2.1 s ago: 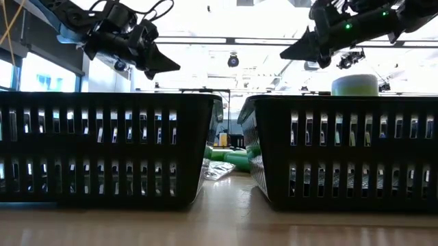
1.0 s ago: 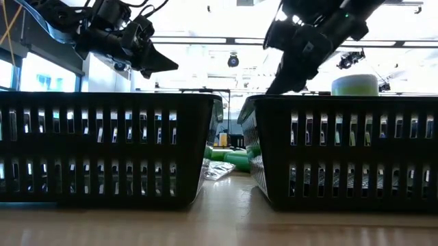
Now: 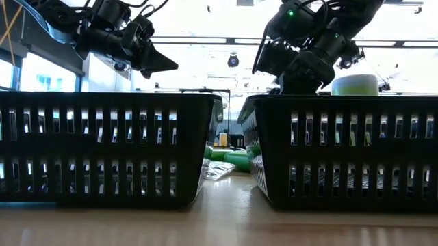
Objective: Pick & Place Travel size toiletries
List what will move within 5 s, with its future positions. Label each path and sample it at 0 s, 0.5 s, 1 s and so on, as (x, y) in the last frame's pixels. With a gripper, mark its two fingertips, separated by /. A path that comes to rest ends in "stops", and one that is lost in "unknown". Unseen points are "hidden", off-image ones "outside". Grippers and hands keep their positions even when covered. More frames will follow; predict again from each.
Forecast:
small green bottle: (245, 155) (245, 155) (245, 155) (245, 155) (245, 155) (245, 155) (245, 155) (245, 154) (243, 143) (236, 116) (229, 89)
robot's left gripper: (178, 66)/(178, 66) (177, 69)/(177, 69) (177, 69)/(177, 68) (176, 71)/(176, 70) (176, 71)/(176, 70) (175, 73)/(175, 72) (175, 73)/(175, 73) (175, 73)/(175, 73) (175, 73)/(175, 72) (175, 78)/(175, 74) (180, 74)/(181, 61)
robot's right gripper: (266, 124)/(260, 130) (265, 126)/(260, 131) (262, 128)/(259, 131) (268, 129)/(262, 131) (266, 136)/(261, 137) (265, 169)/(259, 166) (261, 168)/(256, 165) (261, 167)/(256, 166) (258, 146)/(254, 146) (235, 101)/(235, 101) (227, 89)/(229, 89)

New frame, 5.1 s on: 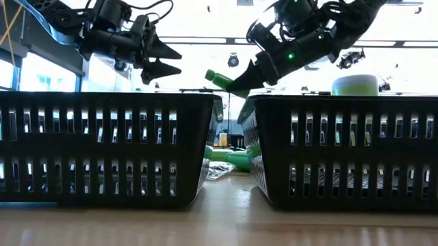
small green bottle: (228, 84) (226, 79) stops
robot's left gripper: (181, 70)/(182, 57) (183, 75)/(184, 61) (194, 62)/(193, 49) (199, 69)/(199, 58) (208, 68)/(207, 57) (208, 68)/(208, 58) (207, 70)/(209, 59) (212, 73)/(214, 62) (213, 73)/(214, 61) (213, 70)/(215, 59) (212, 67)/(213, 55)
robot's right gripper: (227, 89)/(229, 88) (224, 83)/(227, 83) (224, 82)/(227, 82) stops

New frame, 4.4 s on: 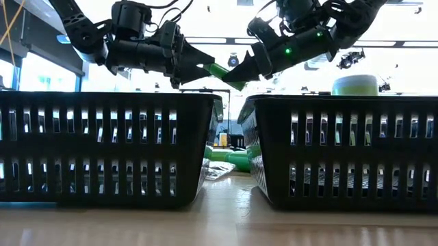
small green bottle: (225, 76) (225, 76) (225, 76) (225, 76) (225, 76) (225, 76) (225, 75) (204, 65) (178, 51) (153, 38) (129, 84)
robot's left gripper: (213, 72)/(214, 60) (213, 68)/(214, 56) (211, 68)/(212, 56) (211, 68)/(211, 60) (211, 66)/(211, 62) (211, 66)/(211, 62) (211, 66)/(211, 62) (206, 52)/(205, 45) (194, 37)/(192, 24) (144, 22)/(140, 2) (118, 56)/(115, 37)
robot's right gripper: (223, 79)/(226, 80) (223, 79)/(226, 80) (223, 79)/(226, 80) (223, 79)/(227, 80) (223, 79)/(226, 80) (223, 79)/(226, 79) (231, 86)/(236, 85) (261, 69)/(262, 70) (266, 74)/(266, 75) (270, 73)/(269, 80) (269, 73)/(269, 80)

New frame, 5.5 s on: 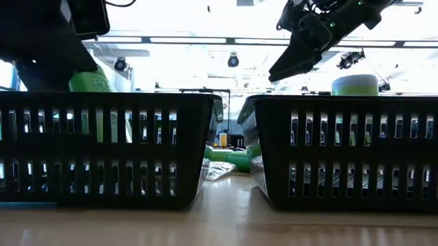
small green bottle: (100, 116) (81, 131) (89, 178) stops
robot's left gripper: (102, 82)/(97, 59) (99, 92)/(87, 57) (155, 67)/(148, 40) (193, 89)/(195, 82) (203, 80)/(204, 77) (200, 84)/(200, 82) (201, 82)/(201, 79) (203, 79)/(203, 77) (204, 77)/(204, 74) (197, 74)/(197, 72) (193, 72)/(193, 72)
robot's right gripper: (270, 73)/(269, 80) (272, 76)/(271, 83) (272, 76)/(270, 82) (271, 75)/(269, 80) (263, 64)/(262, 71) (258, 65)/(260, 70) (255, 59)/(258, 66) (253, 53)/(255, 61) (254, 54)/(256, 62) (254, 59)/(256, 65) (240, 56)/(241, 62)

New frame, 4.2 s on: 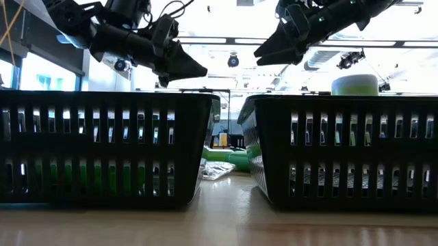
robot's left gripper: (206, 73)/(207, 70) (193, 72)/(193, 72) (193, 73)/(193, 73) (192, 79)/(192, 79) stops
robot's right gripper: (254, 56)/(257, 64) (254, 58)/(256, 64) (238, 75)/(239, 79) (238, 103)/(239, 106) (243, 111)/(244, 113) (243, 111)/(244, 113) (261, 134)/(260, 135) (255, 131)/(254, 133) (243, 145)/(241, 146) (245, 162)/(245, 160) (244, 152)/(244, 151)

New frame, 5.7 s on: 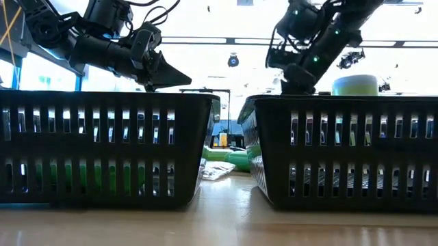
robot's right gripper: (272, 118)/(273, 118) (280, 134)/(280, 134) (273, 124)/(273, 124) (289, 129)/(289, 129) (286, 139)/(286, 139) (287, 131)/(287, 131) (268, 108)/(268, 108) (246, 92)/(246, 92) (233, 103)/(233, 104) (234, 134)/(233, 133) (235, 147)/(235, 146)

